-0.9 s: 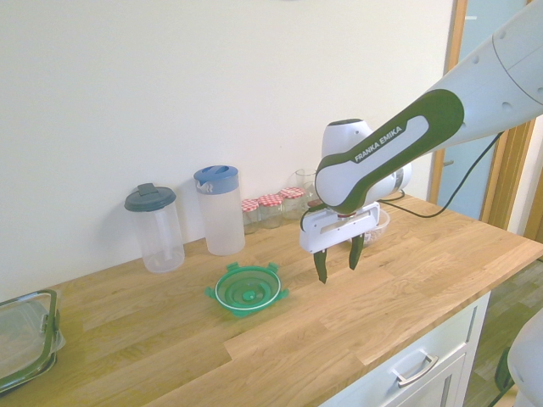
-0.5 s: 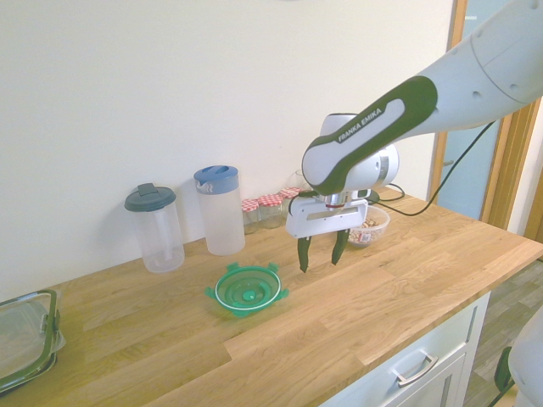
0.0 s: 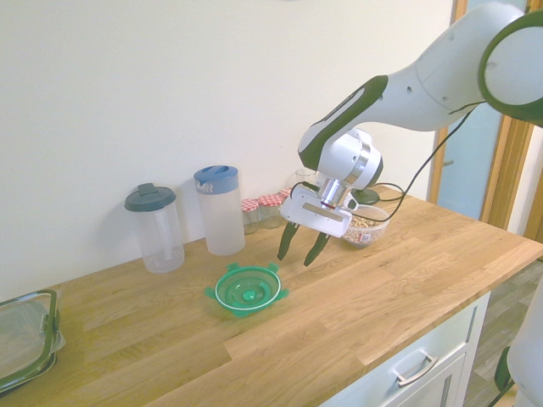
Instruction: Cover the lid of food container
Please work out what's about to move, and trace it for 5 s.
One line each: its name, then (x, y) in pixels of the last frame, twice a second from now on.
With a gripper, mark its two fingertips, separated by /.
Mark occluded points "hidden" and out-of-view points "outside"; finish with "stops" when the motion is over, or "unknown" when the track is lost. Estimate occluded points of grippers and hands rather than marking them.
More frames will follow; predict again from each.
green plastic lid: (247, 290) (247, 290) (247, 290) (246, 290) (246, 290) (246, 290) (246, 290) (252, 273) (280, 224) (320, 193) (344, 168)
robot gripper: (280, 260)/(305, 265) (271, 261)/(294, 272) (250, 269)/(274, 281) (238, 273)/(262, 286) (240, 275)/(262, 287) (247, 280)/(263, 288) (256, 286)/(263, 288) (264, 267)/(269, 267) (288, 214)/(293, 212) (324, 180)/(327, 177) (345, 157)/(348, 153)

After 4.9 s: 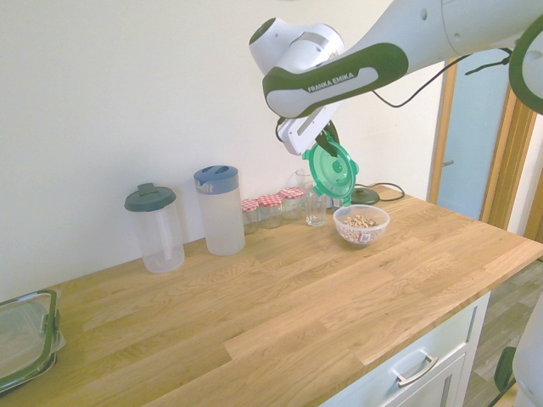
green plastic lid: (332, 169) (376, 167) (379, 178) (370, 192) (367, 196) (365, 201) (361, 205) (358, 210) (356, 215) (355, 219) (354, 220)
clear food container with nuts: (361, 226) (361, 226) (361, 226) (361, 226) (361, 226) (361, 226) (360, 226) (356, 229) stops
robot gripper: (336, 157)/(339, 153) (369, 158)/(371, 153) (371, 173)/(373, 168) (361, 189)/(363, 184) (359, 194)/(360, 189) (356, 199)/(358, 194) (353, 204)/(355, 199) (349, 213)/(351, 201) (342, 226)/(349, 199) (331, 231)/(343, 200) (323, 231)/(337, 201)

